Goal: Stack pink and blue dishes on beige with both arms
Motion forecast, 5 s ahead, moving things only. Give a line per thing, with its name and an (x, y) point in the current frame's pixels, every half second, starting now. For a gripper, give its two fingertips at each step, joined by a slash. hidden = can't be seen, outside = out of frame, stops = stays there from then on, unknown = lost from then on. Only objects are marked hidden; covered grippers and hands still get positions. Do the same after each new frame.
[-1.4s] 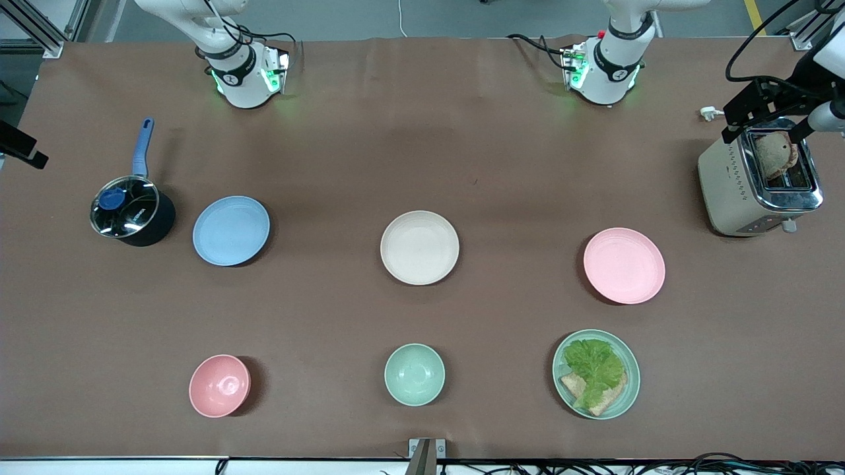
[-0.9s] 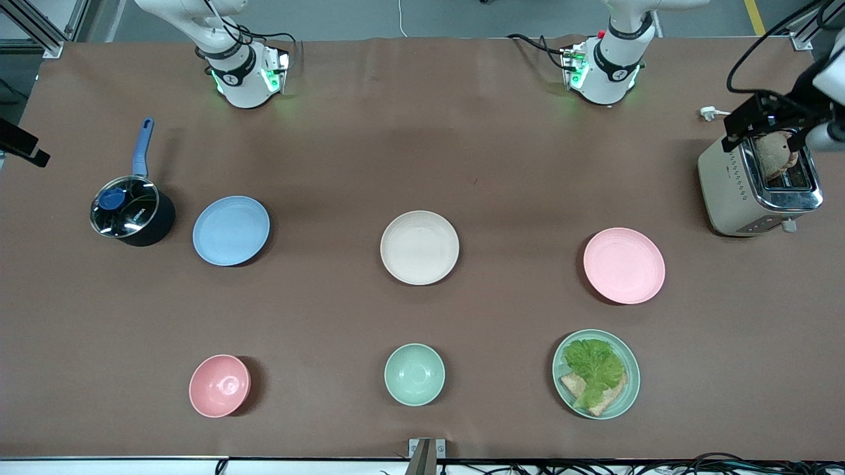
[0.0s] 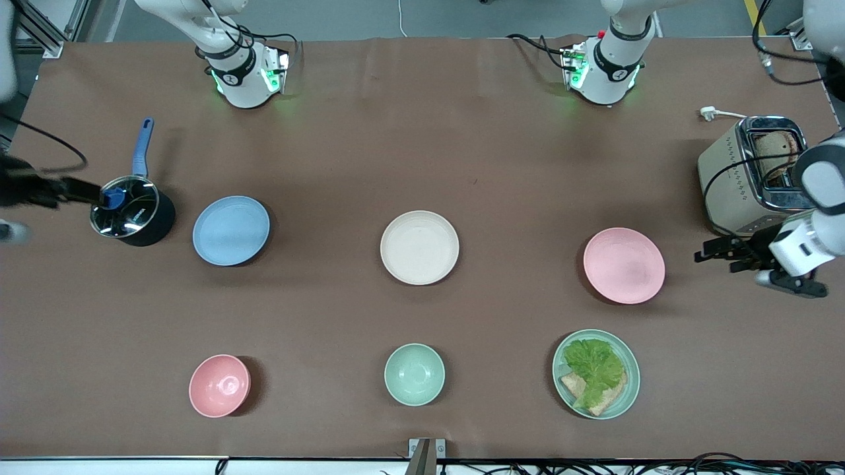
pink plate: (625, 265) (625, 265) (626, 266) (557, 252) (487, 237) (437, 230) (425, 239) stops
blue plate: (231, 231) (231, 231) (231, 231) (227, 229) (223, 228) (214, 226) (196, 223) (271, 227) (355, 232) (416, 235) (419, 235)
robot's left gripper: (697, 260)/(729, 269) (661, 270)/(680, 277) (662, 275)/(664, 275) (626, 282)/(628, 282) (517, 243)/(519, 243) (467, 220)/(468, 220) (461, 234)/(468, 233) (501, 275)/(540, 270) (620, 258)/(673, 253) (710, 193)/(772, 191) (741, 160)/(803, 157)
robot's right gripper: (63, 206)/(109, 205) (141, 247)/(176, 240) (174, 257)/(202, 248) (192, 248)/(209, 239) (203, 242)/(205, 241) (168, 234)/(170, 233) (148, 226)/(150, 226) (246, 234)/(248, 234) (356, 231)/(358, 231) (382, 227)/(384, 228) (384, 228)/(386, 228)

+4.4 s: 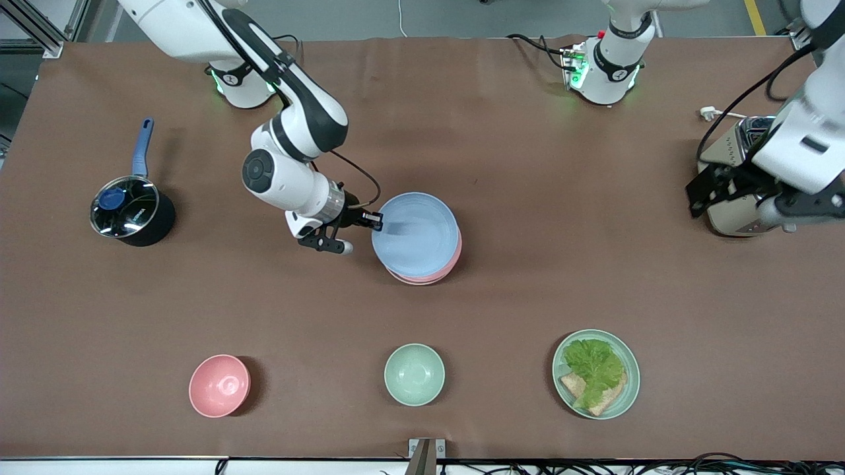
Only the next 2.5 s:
robot's left gripper: (697, 211)/(758, 210) (734, 166)/(796, 164) (745, 157)/(807, 154) (745, 157)/(807, 154) (742, 155)/(805, 153) (737, 154)/(799, 152)
robot's right gripper: (379, 227)/(380, 227) (385, 228)/(387, 228) (383, 231)/(386, 232) (362, 235)/(385, 239) (234, 208)/(274, 217) (63, 192)/(106, 206)

